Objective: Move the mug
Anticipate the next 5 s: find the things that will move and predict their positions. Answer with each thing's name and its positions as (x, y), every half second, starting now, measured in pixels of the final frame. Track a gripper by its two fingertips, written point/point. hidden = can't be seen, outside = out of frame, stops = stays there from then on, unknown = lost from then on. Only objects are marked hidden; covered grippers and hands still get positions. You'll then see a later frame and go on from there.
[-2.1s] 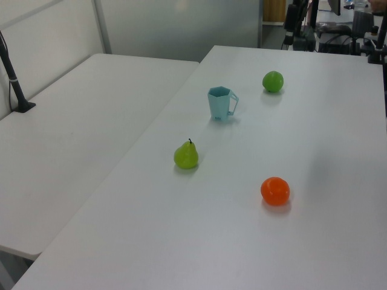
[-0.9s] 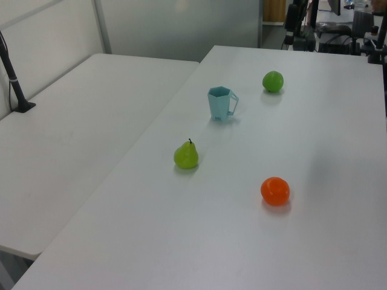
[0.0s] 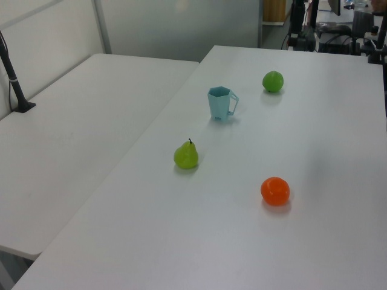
light blue hexagonal mug: (221, 103) (221, 103) (221, 103) (221, 103) (221, 103) (221, 103) (221, 103) (221, 103) (221, 102) (220, 101) (220, 93)
black robot gripper: (292, 46)/(293, 41) (281, 52)/(284, 46) (270, 61)/(273, 55) (256, 71)/(259, 65) (247, 88)/(251, 80) (243, 102)/(247, 94) (238, 107)/(242, 99) (233, 109)/(236, 105) (232, 113)/(234, 110) (232, 112)/(233, 110) (231, 104)/(233, 102)

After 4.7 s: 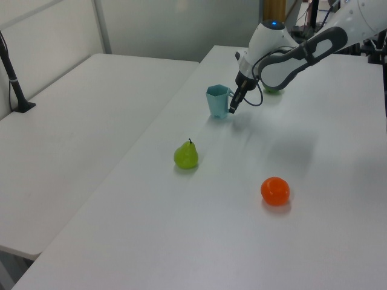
light blue hexagonal mug: (220, 101) (220, 85) (238, 66) (274, 58) (307, 78) (302, 109) (294, 120) (289, 128) stops
black robot gripper: (231, 112)/(233, 109) (231, 97)/(233, 95) (251, 76)/(253, 73) (292, 66)/(292, 63) (326, 84)/(326, 82) (319, 116)/(320, 114) (310, 129)/(311, 127) (304, 141)/(305, 138) (303, 148)/(305, 141) (316, 110)/(317, 99) (310, 61)/(312, 54)

